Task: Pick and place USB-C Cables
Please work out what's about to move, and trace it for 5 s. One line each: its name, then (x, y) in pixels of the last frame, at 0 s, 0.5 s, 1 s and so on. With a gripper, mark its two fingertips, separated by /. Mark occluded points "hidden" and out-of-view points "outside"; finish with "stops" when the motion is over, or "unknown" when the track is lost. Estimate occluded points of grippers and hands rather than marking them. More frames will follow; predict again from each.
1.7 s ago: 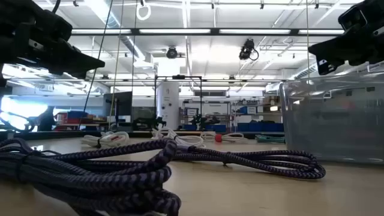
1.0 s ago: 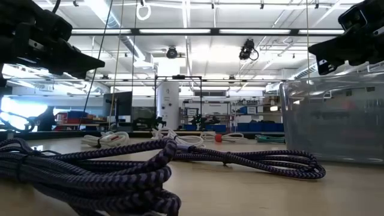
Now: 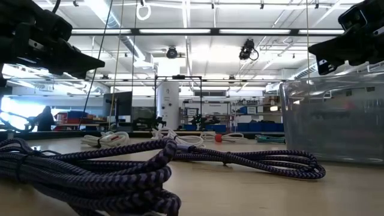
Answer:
robot's left gripper: (102, 65)/(101, 65) (102, 65)/(101, 65) (103, 65)/(103, 65) (105, 60)/(105, 60) (105, 23)/(105, 23) (102, 7)/(101, 6) (109, 12)/(107, 0) (110, 14)/(108, 2) (111, 21)/(109, 9) (111, 26)/(111, 15) (110, 30)/(111, 19)
robot's right gripper: (310, 51)/(309, 52) (309, 45)/(308, 45) outside outside outside outside (280, 14)/(283, 20) (294, 61)/(299, 63) (294, 112)/(298, 113) (300, 138)/(303, 137) (279, 125)/(281, 124)

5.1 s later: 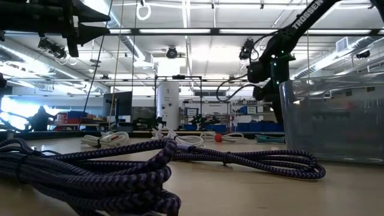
teal braided cable bundle: (280, 138) (280, 138) (282, 134) (285, 110) (284, 64) (285, 35) (318, 43) (364, 72) (364, 93) (364, 110) (366, 120)
robot's right gripper: (282, 126)/(284, 125) (291, 140)/(294, 139) (294, 143)/(295, 143) (286, 114)/(286, 114) (273, 53)/(275, 54) (275, 41)/(277, 42) (322, 53)/(325, 53) (375, 77)/(380, 76) (368, 94)/(372, 94) (368, 114)/(372, 113) (371, 117)/(379, 116)

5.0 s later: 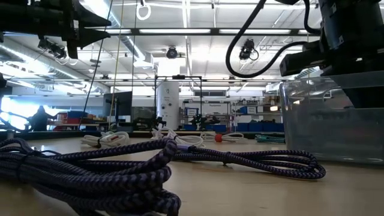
teal braided cable bundle: (366, 120) (367, 140) (367, 148) stops
teal braided cable bundle: (276, 139) (276, 139) (276, 139) (276, 139) (276, 139) (276, 139) (276, 139) (282, 139) (232, 73) hidden hidden
robot's right gripper: (371, 117)/(379, 116) (352, 111)/(370, 110) (286, 66)/(294, 66) (261, 78)/(270, 79) (273, 107)/(281, 107) (285, 132)/(293, 133) (292, 144)/(300, 144) (297, 144)/(298, 144) (232, 74)/(233, 75) outside outside

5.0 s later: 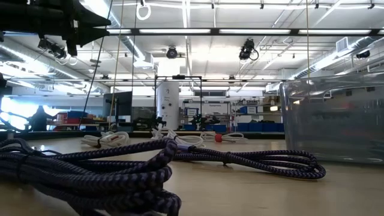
teal braided cable bundle: hidden hidden (337, 38) (357, 85) (364, 126) (361, 144) (360, 149) stops
robot's right gripper: outside (315, 12)/(319, 11) (337, 41)/(341, 40) (375, 85)/(380, 85) outside (379, 149)/outside (349, 140)/(379, 141) (257, 56)/(274, 61) (220, 11)/(232, 18) outside/(205, 1) outside/(181, 5)

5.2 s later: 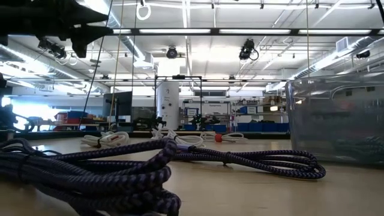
white cable bundle: (107, 136) (107, 136) (107, 136) (107, 136) (107, 136) (107, 136) (107, 136) (115, 126) (102, 104) (152, 66) (169, 2)
robot's left gripper: (112, 29)/(109, 17) (100, 75)/(99, 70) (97, 99)/(86, 98) (115, 120)/(105, 123) (112, 124)/(100, 128) (113, 138)/(101, 142) (108, 144)/(102, 147) (126, 125)/(125, 126) (124, 101)/(124, 102) (170, 55)/(171, 55) outside
robot's right gripper: outside outside outside outside outside outside outside outside outside outside/(253, 0) outside

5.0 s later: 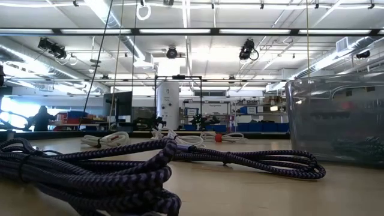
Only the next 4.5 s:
white cable bundle: (169, 2) hidden hidden hidden hidden hidden (200, 13) (251, 8) (293, 25) (284, 52)
robot's left gripper: outside outside outside outside outside outside outside (148, 3)/outside (141, 15)/(143, 13) (141, 16)/(143, 13)
robot's right gripper: outside outside outside outside outside outside (199, 24)/(199, 24) (254, 19)/(254, 20) (307, 41)/(307, 42) (297, 73)/(297, 74)

